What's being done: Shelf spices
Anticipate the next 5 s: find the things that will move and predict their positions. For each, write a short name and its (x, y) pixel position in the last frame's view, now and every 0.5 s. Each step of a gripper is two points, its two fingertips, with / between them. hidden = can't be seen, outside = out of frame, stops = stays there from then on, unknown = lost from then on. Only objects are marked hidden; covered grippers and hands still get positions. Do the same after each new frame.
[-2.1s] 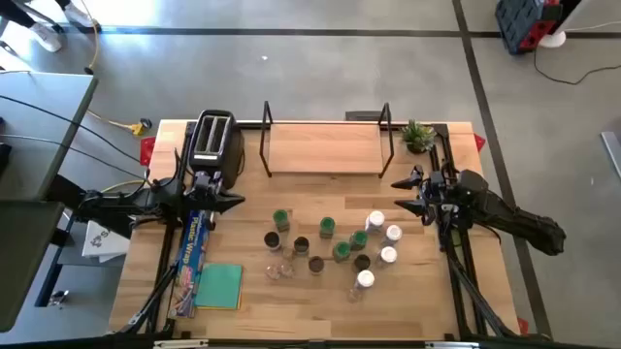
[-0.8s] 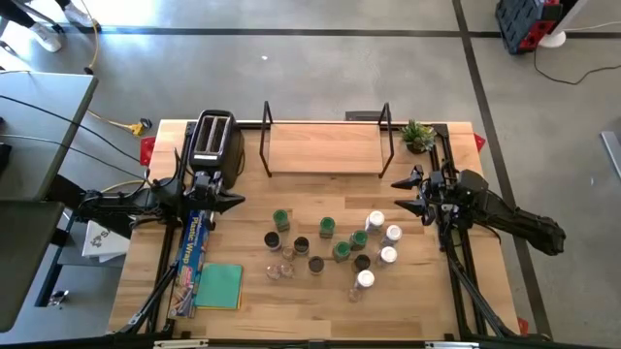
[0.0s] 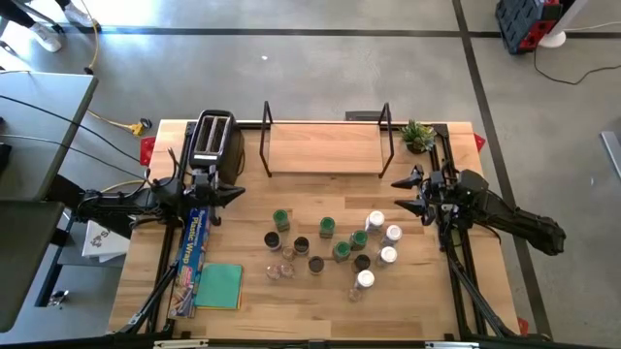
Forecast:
white-capped spice jar with label: (374, 223) (374, 223) (374, 223) (374, 223) (374, 223) (374, 223) (374, 223) (366, 209) (356, 192) (349, 110) (360, 115)
robot's right gripper: (394, 200)/(391, 184) (430, 211)/(418, 192) (427, 149)/(415, 133) (394, 161)/(400, 147) (371, 204)/(375, 187) (387, 228)/(385, 210) (379, 225)/(379, 207) (376, 226)/(376, 210) (363, 206)/(364, 195) (358, 123)/(362, 113) (367, 127)/(367, 117)

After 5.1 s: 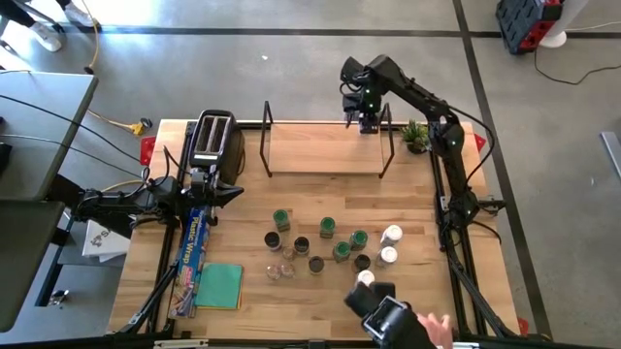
white-capped spice jar with label: (362, 116) (366, 122) (369, 125) (370, 126) (371, 127) (371, 127) (371, 127) (371, 127) (371, 127) (371, 127) hidden
white-capped spice jar with label: (390, 238) (390, 238) (390, 238) (390, 238) (390, 238) (390, 238) (390, 238) (390, 238) (390, 237) (384, 228) (363, 183)
robot's right gripper: (366, 127)/(366, 117) (368, 126)/(369, 117) (372, 132)/(374, 120) (372, 129)/(373, 117) (370, 130)/(370, 117) (371, 122)/(373, 106) (388, 202)/(386, 187) (395, 236)/(399, 222) (391, 242)/(395, 226) (386, 235)/(389, 224) (364, 185)/(367, 173)

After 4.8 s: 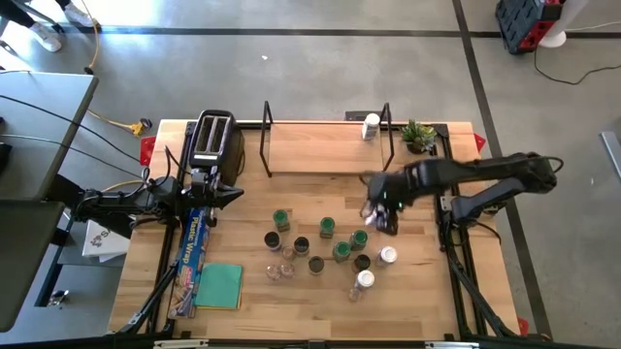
white-capped spice jar with label: (376, 214) (358, 154) (359, 137) (360, 139) (361, 137) (362, 136) (364, 138) (366, 141) (368, 149) (371, 145) (371, 143)
robot's right gripper: (374, 217)/(377, 206) (359, 155)/(360, 144) (360, 144)/(360, 133) (359, 144)/(358, 133) (361, 139)/(360, 128) (361, 139)/(360, 129) (363, 140)/(361, 130) (366, 144)/(365, 134) (368, 153)/(367, 143) (370, 148)/(369, 138) (368, 144)/(368, 133)

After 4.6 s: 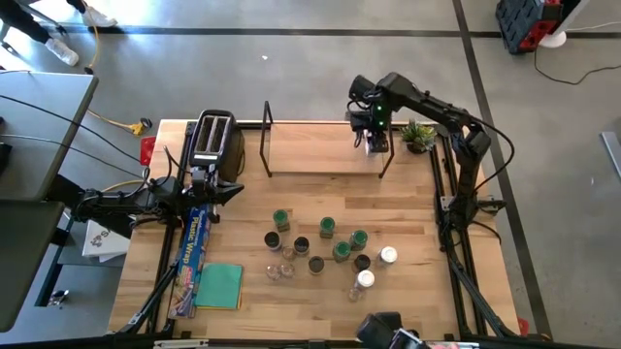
robot's right gripper: (371, 147)/(370, 137) (369, 144)/(368, 133) (369, 144)/(368, 133) (370, 143)/(369, 132) (370, 143)/(369, 132) (370, 143)/(369, 131) (372, 140)/(372, 126) (372, 134)/(373, 119) (370, 146)/(370, 139) (367, 145)/(367, 144) (368, 139)/(368, 139)

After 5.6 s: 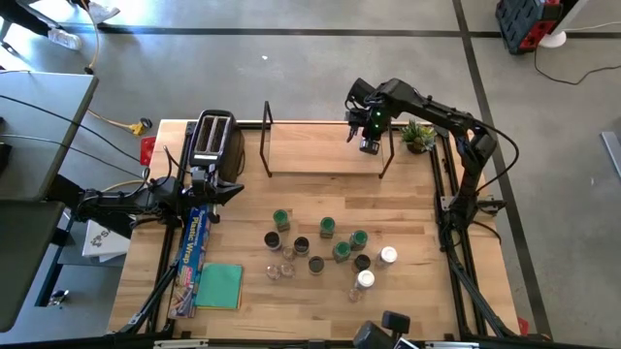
robot's right gripper: (368, 139)/(368, 138) (369, 132)/(369, 132) (370, 112)/(370, 112) (369, 118)/(377, 109) (367, 121)/(376, 112) (367, 117)/(377, 110) (356, 117)/(363, 109) (351, 136)/(352, 134) (361, 135)/(361, 135) (353, 124)/(353, 124) (342, 112)/(342, 112)

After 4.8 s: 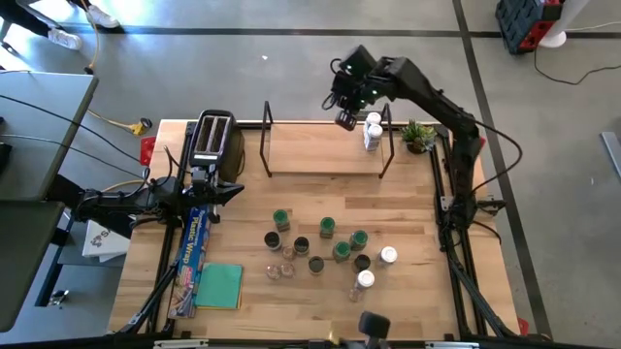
white-capped clear spice jar: (385, 258) (385, 258) (385, 258) (385, 258) hidden hidden hidden hidden hidden (386, 233) (393, 234)
robot's right gripper: (340, 107)/(340, 107) (367, 128)/(367, 128) (384, 186)/(383, 181) (394, 239)/(394, 223) (392, 263)/(391, 243) (394, 262)/(378, 248) (393, 264)/(380, 253) (391, 259)/(384, 248) (381, 237)/(379, 229) (393, 235)/(387, 219) (399, 238)/(388, 222)

